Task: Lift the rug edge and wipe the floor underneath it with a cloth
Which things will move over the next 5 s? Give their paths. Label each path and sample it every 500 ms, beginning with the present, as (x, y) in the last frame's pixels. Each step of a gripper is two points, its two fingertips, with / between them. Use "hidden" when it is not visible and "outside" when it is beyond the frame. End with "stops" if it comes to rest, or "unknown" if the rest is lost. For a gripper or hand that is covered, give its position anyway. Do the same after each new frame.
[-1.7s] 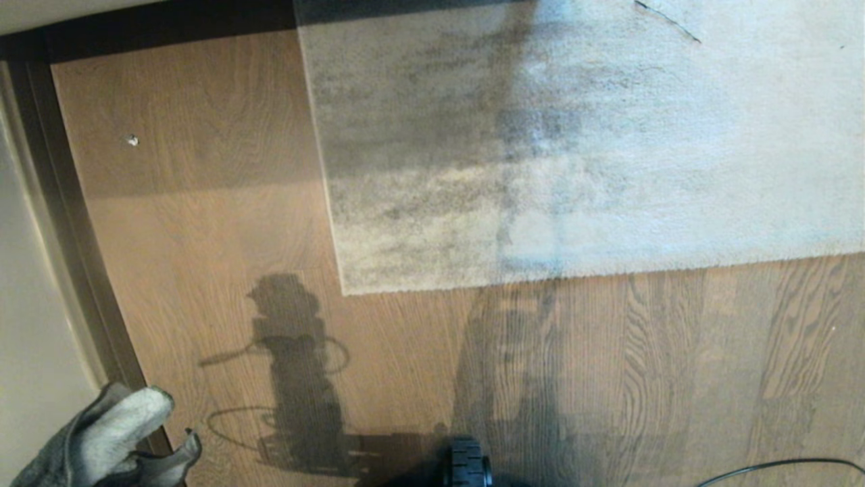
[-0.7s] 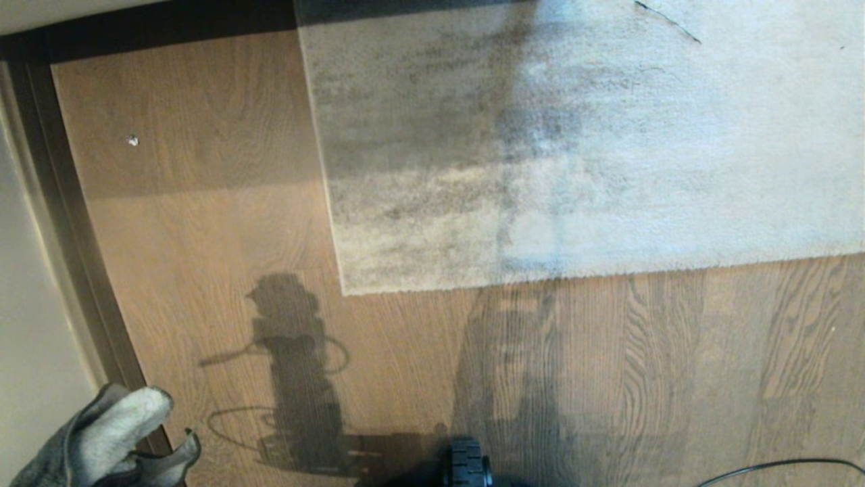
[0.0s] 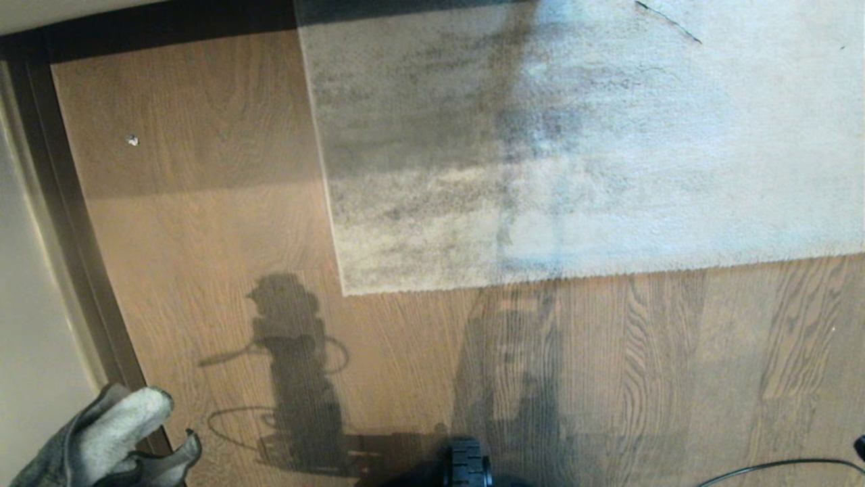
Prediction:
robot's right gripper: (831, 435)/(833, 434) (701, 414)/(702, 412) (583, 432)/(583, 431) (468, 375)/(470, 375) (431, 406)/(450, 409) (436, 441)/(491, 451) (461, 438)/(521, 476) (444, 406)/(496, 451) (433, 353)/(480, 394) (402, 297)/(451, 329) (397, 290)/(442, 324)

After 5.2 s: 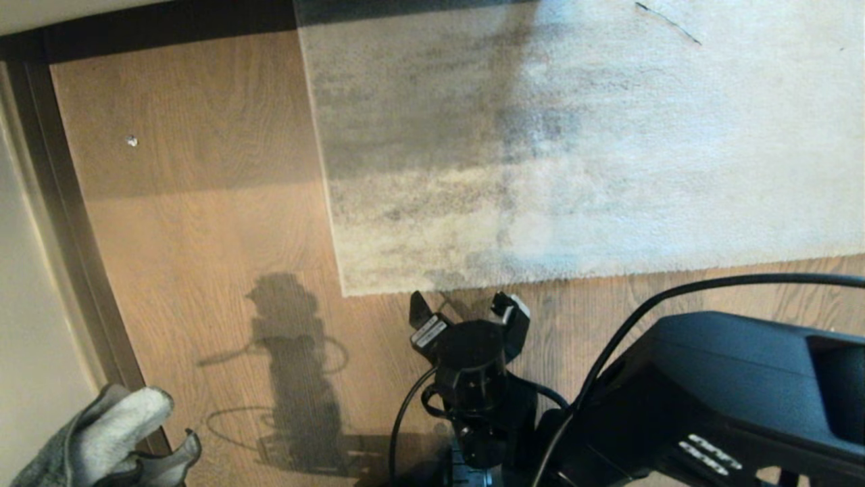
grey and beige rug: (584, 139) (584, 139) (584, 139) (584, 139) (584, 139) (584, 138) (588, 133) (595, 126) (597, 124) (583, 133) (583, 138)
robot's right gripper: (397, 294)/(441, 329) (393, 296)/(430, 330) (398, 308)/(438, 337) (409, 286)/(446, 316) (407, 262)/(443, 292) (415, 239)/(450, 270) (422, 206)/(460, 242) (440, 171)/(486, 210) (467, 164)/(518, 191) (489, 226)/(545, 237) (524, 265)/(583, 273)

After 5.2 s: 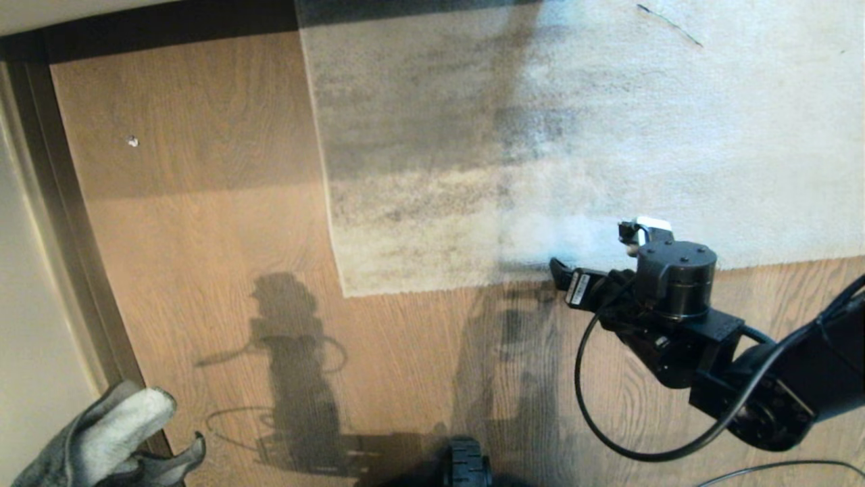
grey and beige rug: (584, 139) (584, 139) (584, 139) (584, 139) (584, 139) (584, 139) (584, 139) (584, 139) (584, 138) (589, 134) (607, 122)
robot's right gripper: (533, 265)/(593, 274) (499, 275)/(549, 299) (413, 275)/(442, 324) (388, 319)/(434, 351) (393, 310)/(436, 342) (388, 279)/(430, 307) (384, 283)/(425, 310) (388, 283)/(427, 308) (390, 261)/(429, 284) (402, 230)/(442, 256) (436, 153)/(480, 188)

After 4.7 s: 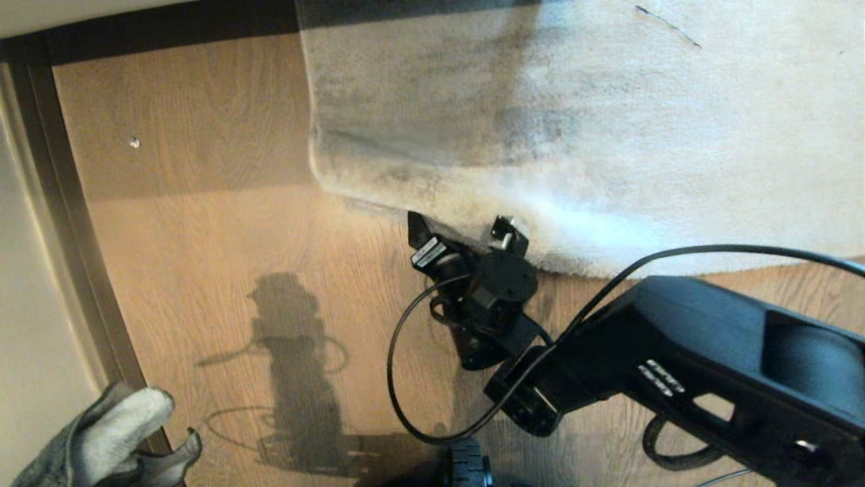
grey and beige rug: (595, 130) (616, 117) (611, 119) (611, 119) (611, 119) (610, 120) stops
robot's right gripper: (410, 202)/(453, 232) (453, 131)/(501, 164) (477, 192)/(534, 204) (474, 181)/(527, 200) (409, 152)/(460, 183) (360, 143)/(418, 177) (349, 156)/(393, 201) (346, 128)/(374, 190) (318, 128)/(348, 194) (315, 125)/(352, 190) (318, 141)/(356, 201)

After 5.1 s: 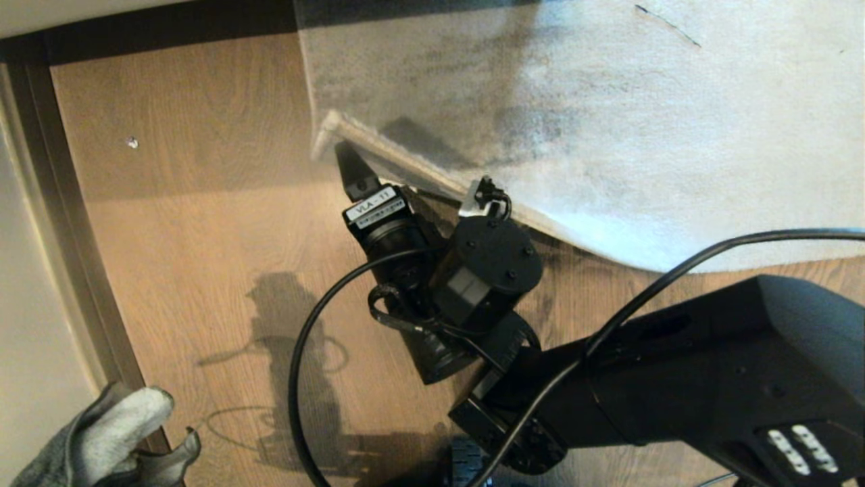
grey and beige rug: (605, 126) (599, 129) (590, 133) (585, 137) (587, 135) (599, 129) (606, 126) (609, 125) (605, 126) (598, 129) (589, 134)
robot's right gripper: (319, 146)/(357, 205) (315, 175)/(357, 227) (298, 223)/(349, 265) (336, 251)/(384, 274) (357, 223)/(401, 249) (339, 171)/(386, 206) (314, 119)/(365, 169) (318, 99)/(366, 156) (276, 106)/(343, 152) (273, 144)/(343, 177) (332, 160)/(366, 213)

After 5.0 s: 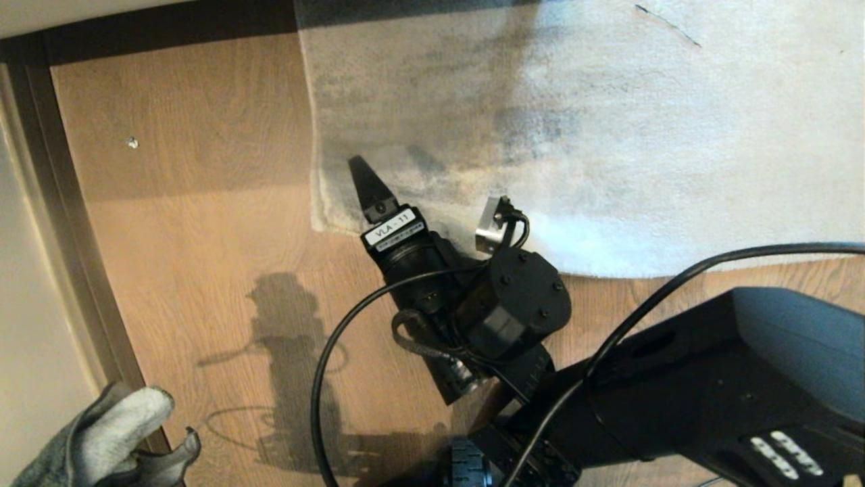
grey and beige rug: (589, 134) (587, 135) (585, 135) (586, 135) (590, 133) (595, 131) (604, 125) (612, 120) (618, 116) stops
robot's right gripper: (332, 160)/(366, 213) (333, 166)/(357, 222) (342, 192)/(357, 224) (349, 211)/(352, 217) (355, 202)/(357, 208) (391, 175)/(393, 182) (446, 125)/(445, 133) (480, 73)/(477, 83) (490, 18)/(484, 31) (495, 7)/(489, 21) (503, 0)/(496, 14)

